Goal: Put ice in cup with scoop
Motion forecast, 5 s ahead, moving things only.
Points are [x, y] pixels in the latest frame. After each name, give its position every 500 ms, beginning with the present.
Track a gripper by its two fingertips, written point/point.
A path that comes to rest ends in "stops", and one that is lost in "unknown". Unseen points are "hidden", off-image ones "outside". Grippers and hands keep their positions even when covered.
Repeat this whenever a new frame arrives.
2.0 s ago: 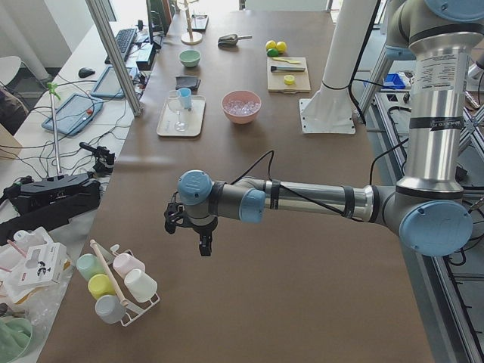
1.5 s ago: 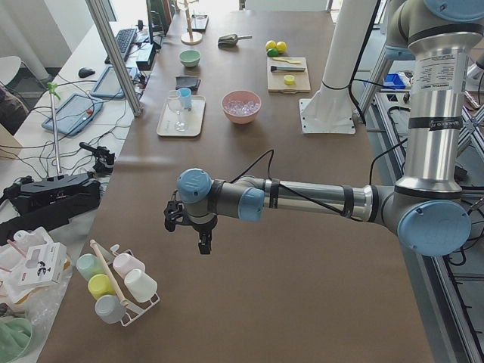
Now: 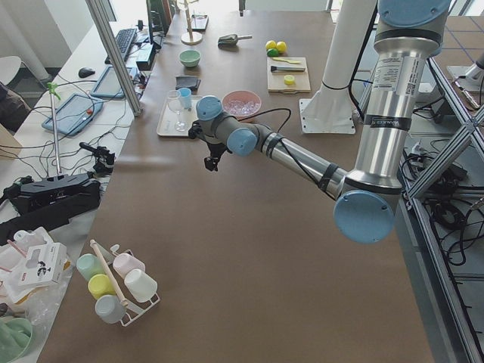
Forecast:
metal scoop: [231, 39] [231, 39] [231, 39] [231, 39] [231, 39] [231, 39] [230, 39] [230, 37] [228, 32] [227, 30] [224, 34]
robot's left gripper: [216, 170]/[229, 154] [225, 154]/[239, 140] [226, 146]/[244, 137] [228, 138]/[246, 134] [229, 138]/[248, 136] [228, 131]/[246, 132] [228, 128]/[246, 130] [229, 126]/[246, 128] stops
robot's right gripper: [248, 23]/[250, 18] [250, 34]/[252, 28] [252, 41]/[254, 34] [253, 45]/[254, 39] [254, 47]/[255, 41] [255, 48]/[256, 42] [255, 48]/[256, 45] [255, 46]/[255, 44] [255, 37]/[254, 36] [253, 32]/[252, 31] [249, 31]/[247, 30]

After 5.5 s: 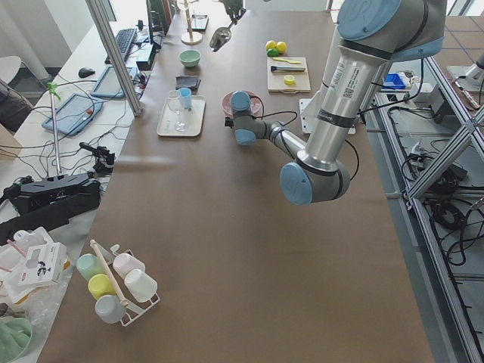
metal scoop: [222, 37] [226, 47] [230, 56] [236, 60] [240, 65] [243, 69] [246, 74] [245, 78] [244, 82] [243, 87] [242, 90]
robot's right gripper: [241, 32]/[238, 30] [239, 34]/[236, 33] [245, 46]/[241, 45] [249, 47]/[245, 46] [251, 49]/[247, 49] [253, 53]/[249, 52] [254, 54]/[251, 54] [253, 58]/[249, 58] [251, 63]/[248, 63] [251, 69]/[247, 69] [250, 73]/[246, 72]

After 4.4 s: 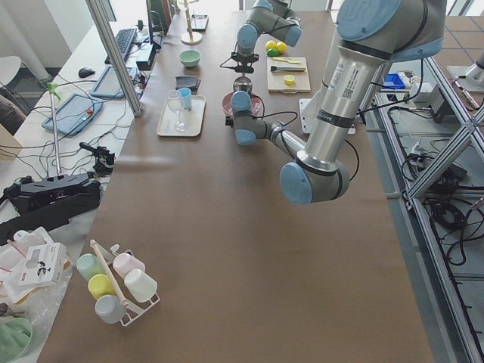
metal scoop: [243, 86] [242, 90] [242, 91] [242, 92] [240, 95] [240, 97] [241, 97] [241, 96] [240, 94] [233, 87] [225, 80]
robot's right gripper: [251, 68]/[247, 68] [250, 72]/[246, 72] [250, 76]/[246, 76] [249, 79]/[245, 79] [248, 83]/[244, 83] [247, 86]/[243, 86] [249, 91]/[245, 91] [251, 93]/[247, 92] [249, 89]/[245, 88] [246, 84]/[243, 84] [240, 75]/[236, 74]

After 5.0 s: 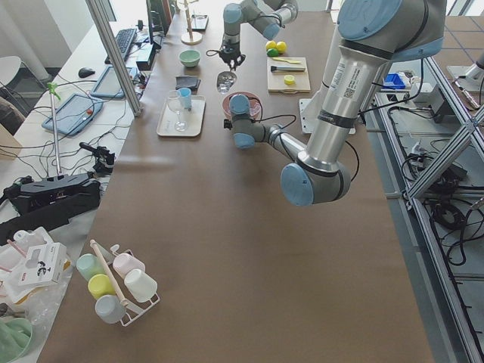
metal scoop: [226, 80] [209, 68] [196, 68] [193, 70] [191, 71] [190, 73] [190, 73] [191, 73] [192, 73] [193, 72] [196, 69]
robot's left gripper: [231, 129]/[248, 129] [231, 128]/[248, 128] [232, 130]/[250, 129] [232, 132]/[251, 130] [222, 133]/[241, 127] [203, 153]/[222, 141] [194, 198]/[210, 177] [196, 249]/[206, 222] [203, 284]/[206, 255] [212, 282]/[212, 254] [210, 272]/[211, 245]
robot's right gripper: [240, 75]/[236, 75] [232, 69]/[229, 67] [223, 70]/[221, 68] [220, 71]/[218, 69] [220, 67]/[217, 65] [217, 64]/[215, 62] [216, 63]/[214, 61] [217, 61]/[214, 60] stops

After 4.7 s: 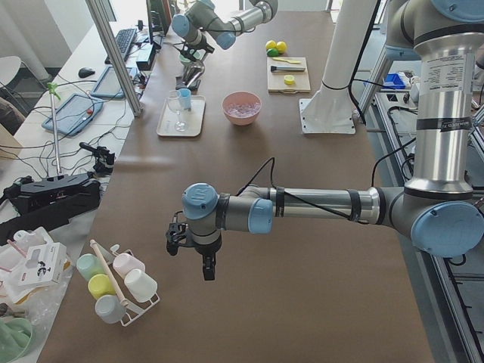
metal scoop: [194, 72] [198, 66] [206, 53] [217, 36] [224, 36] [230, 38] [232, 40] stops
robot's right gripper: [218, 58]/[215, 57] [220, 56]/[218, 55] [237, 49]/[235, 47] [247, 42]/[246, 40] [252, 43]/[252, 41] [258, 46]/[258, 45] [258, 47]/[258, 46] [258, 48]/[258, 46] [254, 48]/[254, 41] [251, 36]/[251, 30] [254, 25]/[253, 19]

